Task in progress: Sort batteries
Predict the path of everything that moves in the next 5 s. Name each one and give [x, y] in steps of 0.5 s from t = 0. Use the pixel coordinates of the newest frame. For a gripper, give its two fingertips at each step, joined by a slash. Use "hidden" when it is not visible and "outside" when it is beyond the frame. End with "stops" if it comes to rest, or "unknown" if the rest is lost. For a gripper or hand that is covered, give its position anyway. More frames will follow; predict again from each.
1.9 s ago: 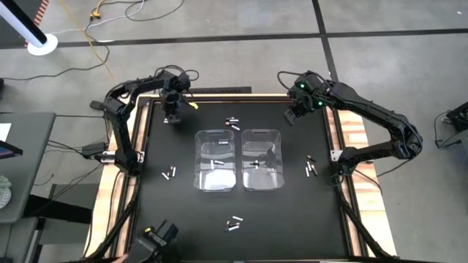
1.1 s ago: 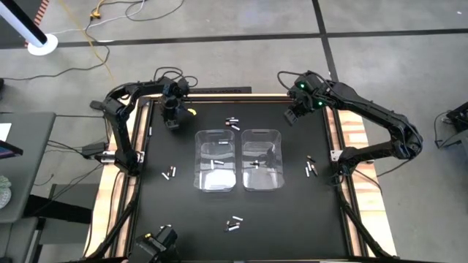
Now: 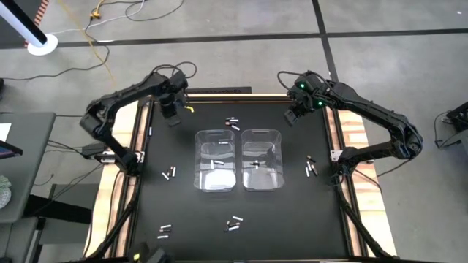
robot's left gripper: [169, 115]/[169, 117] [203, 104]/[204, 106] [243, 119]/[244, 122] [266, 147]/[265, 149] [264, 150]/[265, 153] [265, 158]/[266, 162] [265, 157]/[266, 162] [264, 137]/[266, 144] [203, 99]/[209, 103] [169, 120]/[175, 124] [165, 120]/[169, 129]
robot's right gripper: [283, 114]/[285, 111] [280, 111]/[283, 109] [287, 119]/[290, 117] [294, 126]/[297, 123] [301, 129]/[303, 126] [307, 125]/[310, 122] [308, 124]/[311, 121] [308, 124]/[311, 121] [306, 122]/[309, 119] [302, 119]/[306, 116] [301, 118]/[305, 116]

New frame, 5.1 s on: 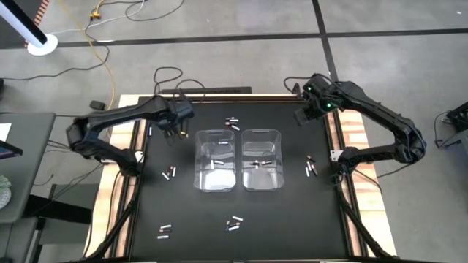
robot's left gripper: [166, 121]/[170, 130] [169, 124]/[172, 135] [170, 126]/[174, 138] [165, 124]/[167, 141] [155, 120]/[156, 137] [152, 121]/[152, 137] [151, 124]/[149, 138] [151, 124]/[149, 138] [151, 124]/[149, 134] [151, 124]/[150, 131] [152, 123]/[151, 130]

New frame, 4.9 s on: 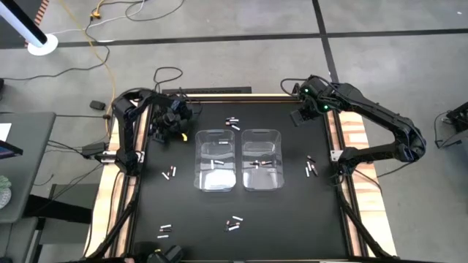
silver battery: [151, 131] hidden hidden hidden hidden hidden hidden hidden [216, 168] stops
robot's left gripper: [151, 124]/[150, 131] [152, 118]/[152, 126] [155, 118]/[158, 125] [188, 119]/[191, 127] [213, 139]/[215, 147] [218, 152]/[221, 161] [216, 163]/[219, 172] [216, 164]/[218, 173] [218, 162]/[221, 173] [217, 147]/[219, 159] [209, 133]/[213, 145]

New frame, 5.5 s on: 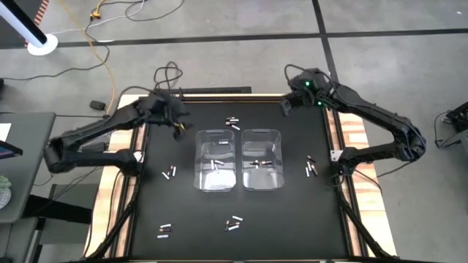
robot's left gripper: [191, 114]/[194, 125] [185, 104]/[189, 115] [184, 107]/[188, 116] [184, 107]/[188, 116] [183, 102]/[189, 110] [195, 92]/[202, 99] [215, 87]/[220, 95] [221, 93]/[225, 101] [228, 103]/[229, 110] [231, 112]/[232, 119] [232, 112]/[233, 119]
robot's right gripper: [277, 100]/[280, 98] [248, 94]/[251, 91] [238, 99]/[239, 95] [237, 108]/[238, 104] [242, 107]/[244, 104] [249, 102]/[251, 100] [258, 97]/[259, 96] [264, 105]/[265, 103] stops

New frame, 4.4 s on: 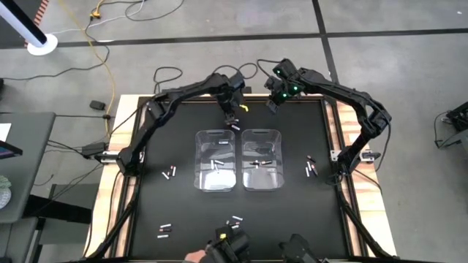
robot's left gripper: [230, 111]/[231, 118] [232, 111]/[233, 118] [230, 115]/[231, 121] [229, 114]/[230, 121] [228, 114]/[228, 118] [227, 116]/[227, 117] [226, 116]/[226, 117] [226, 113]/[226, 114] [230, 105]/[230, 106] [254, 125]/[254, 126] [263, 144]/[263, 145]
robot's right gripper: [263, 104]/[263, 103] [263, 104]/[263, 103] [262, 104]/[263, 103] [262, 104]/[263, 102] [262, 103]/[262, 101] [261, 103]/[262, 101] [261, 103]/[262, 101] [262, 103]/[263, 101] [268, 102]/[269, 100] [270, 104]/[271, 103] [273, 106]/[274, 105]

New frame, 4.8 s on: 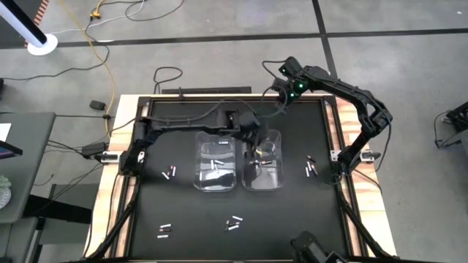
robot's left gripper: [262, 138]/[262, 139] [261, 150]/[261, 151] [264, 158]/[264, 159] [259, 160]/[259, 161] [258, 159]/[259, 163] [259, 153]/[260, 158] [254, 145]/[255, 150] [230, 128]/[231, 132] [203, 111]/[205, 114] [195, 104]/[196, 107] [190, 99]/[192, 103]
robot's right gripper: [272, 106]/[273, 105] [274, 106]/[274, 105] [275, 107]/[276, 106] [275, 107]/[276, 106] [275, 108]/[276, 106] [275, 108]/[276, 106] [272, 104]/[273, 102] [254, 101]/[255, 98] [233, 99]/[235, 93] [232, 112]/[234, 106] [231, 122]/[233, 116]

